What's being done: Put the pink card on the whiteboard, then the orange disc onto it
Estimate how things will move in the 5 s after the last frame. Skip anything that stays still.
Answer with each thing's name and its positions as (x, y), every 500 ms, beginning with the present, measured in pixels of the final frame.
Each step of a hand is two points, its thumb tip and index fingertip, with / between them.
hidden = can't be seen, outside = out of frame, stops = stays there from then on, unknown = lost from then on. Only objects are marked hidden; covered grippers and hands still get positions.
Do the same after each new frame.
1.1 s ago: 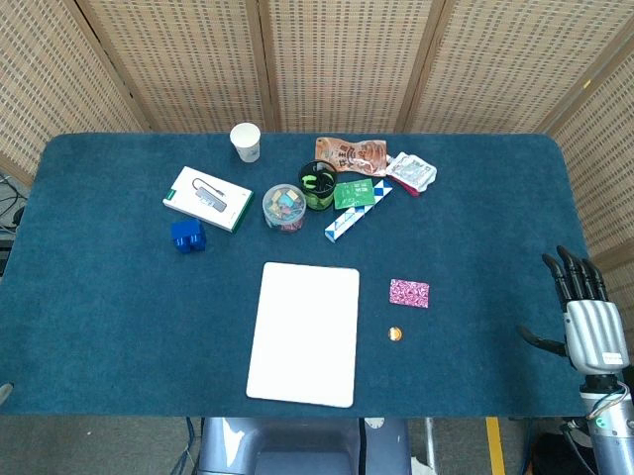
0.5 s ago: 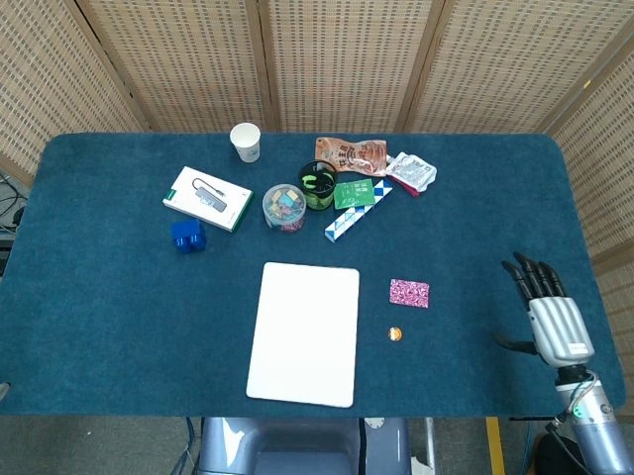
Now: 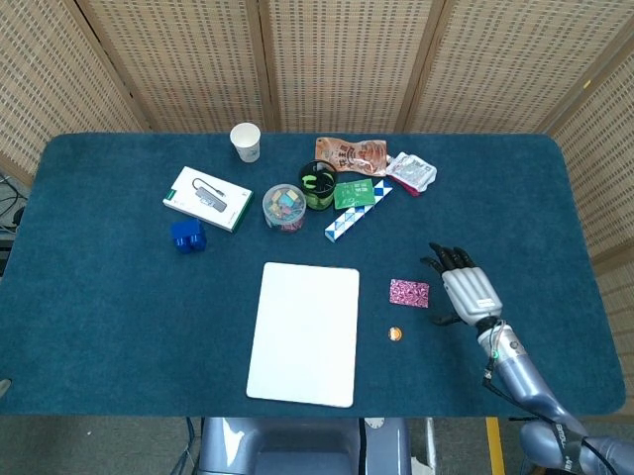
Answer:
pink patterned card: (409, 294) (409, 294) (410, 296) (408, 302) (381, 308) (327, 325) (302, 335) stops
left robot hand: (9, 381)/(0, 317) (13, 378)/(0, 314) (13, 379)/(0, 313) (15, 379)/(0, 313) (16, 379)/(0, 313) (15, 379)/(0, 313) (15, 379)/(0, 313) (20, 381)/(0, 314) stops
right robot hand: (432, 320)/(421, 260) (411, 316)/(405, 269) (405, 314)/(400, 275) (405, 316)/(399, 283) (380, 322)/(372, 283) (327, 340)/(316, 301) (322, 347)/(301, 287) (374, 343)/(357, 299) (396, 352)/(380, 315) (397, 349)/(386, 316) (398, 343)/(390, 319)

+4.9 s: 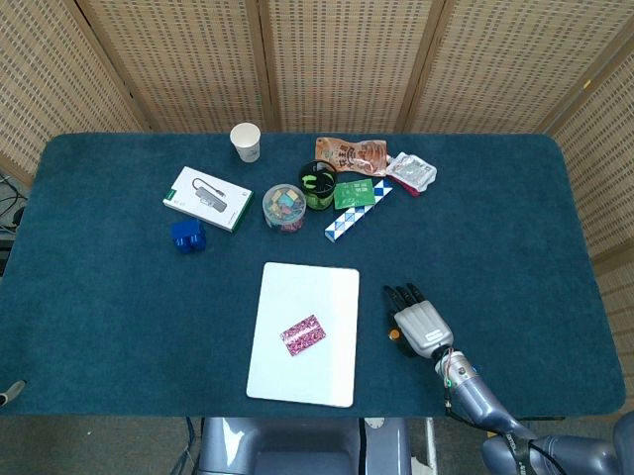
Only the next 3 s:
small orange disc: (394, 333) (394, 333) (389, 335) (362, 330) (320, 328) (301, 336) (303, 342)
right robot hand: (398, 343)/(390, 319) (399, 341)/(391, 323) (393, 343)/(387, 320) (367, 339)/(361, 317) (325, 337)/(318, 317) (306, 345)/(294, 315) (308, 351)/(291, 308)

